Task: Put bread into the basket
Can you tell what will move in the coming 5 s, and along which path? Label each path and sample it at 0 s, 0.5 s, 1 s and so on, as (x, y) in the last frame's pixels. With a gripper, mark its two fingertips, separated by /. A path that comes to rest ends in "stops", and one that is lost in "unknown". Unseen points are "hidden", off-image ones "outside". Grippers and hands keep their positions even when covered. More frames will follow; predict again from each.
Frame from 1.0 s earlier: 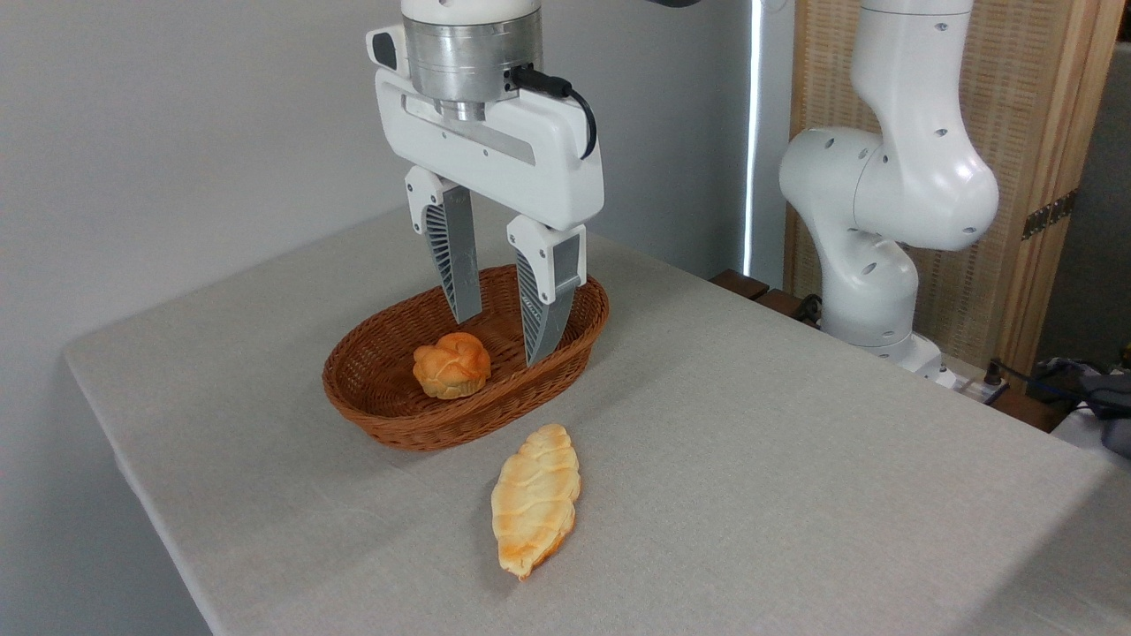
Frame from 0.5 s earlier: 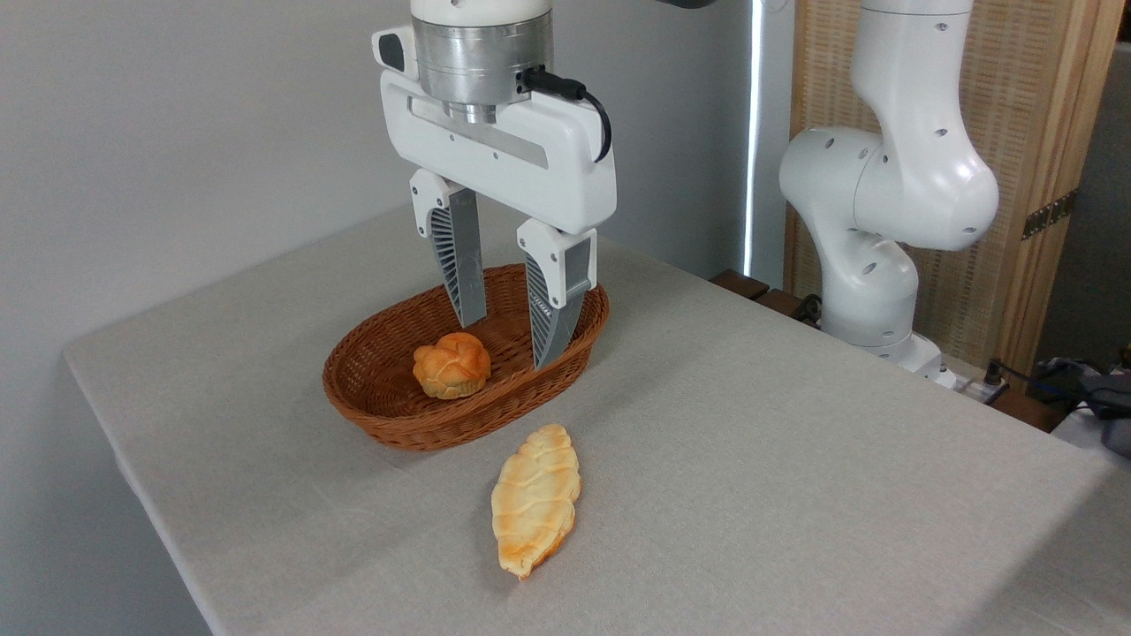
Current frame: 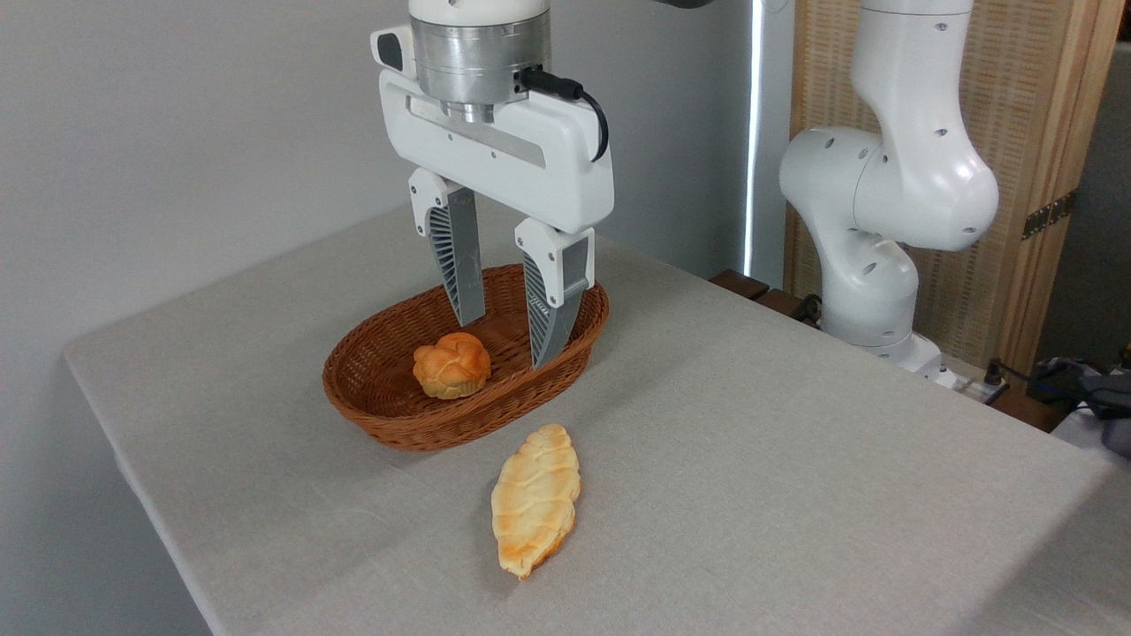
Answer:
robot gripper: (463, 325)/(535, 367) (461, 323)/(534, 367) (476, 326)/(538, 376) (484, 346)/(547, 393) (477, 406)/(566, 430) (480, 460)/(579, 480) (491, 501)/(585, 523) (491, 513)/(581, 534) (487, 512)/(573, 531) (486, 512)/(567, 530) (496, 514)/(551, 526)

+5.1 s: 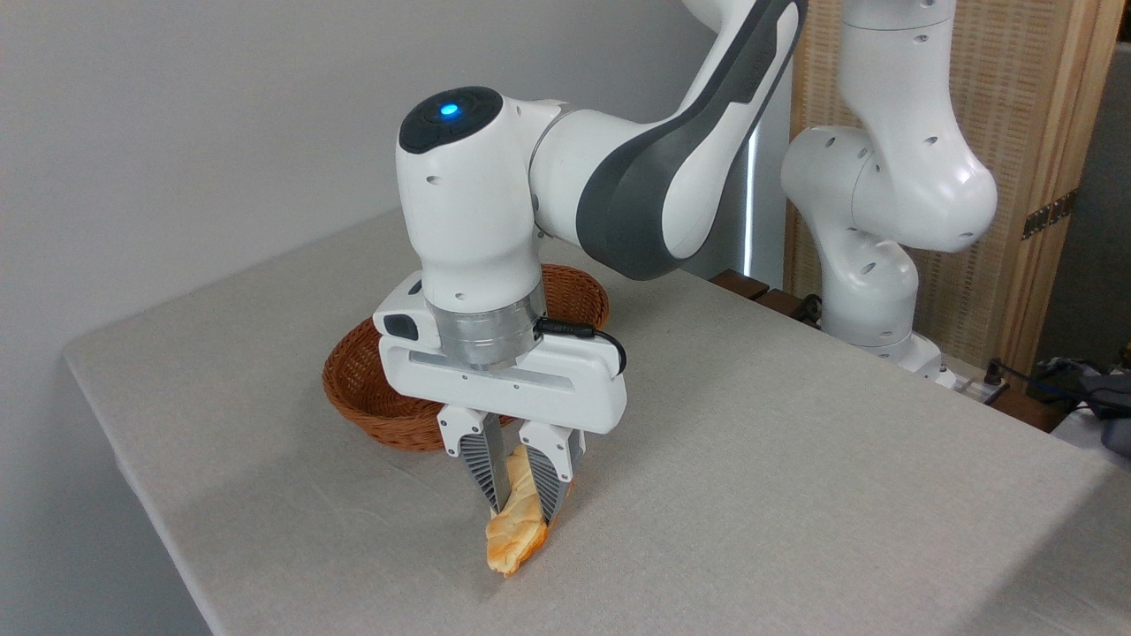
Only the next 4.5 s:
long pale braided bread: (525, 498) (526, 498) (529, 499) (520, 498) (485, 458) (440, 394) (435, 334) (457, 321) (484, 337) (497, 355)
robot gripper: (498, 514)/(548, 525) (498, 514)/(548, 525) (500, 514)/(544, 523) (491, 510)/(530, 517) (456, 466)/(495, 474) (410, 397)/(447, 408) (408, 329)/(435, 339) (416, 300)/(443, 314) (399, 303)/(449, 327) (376, 314)/(452, 348)

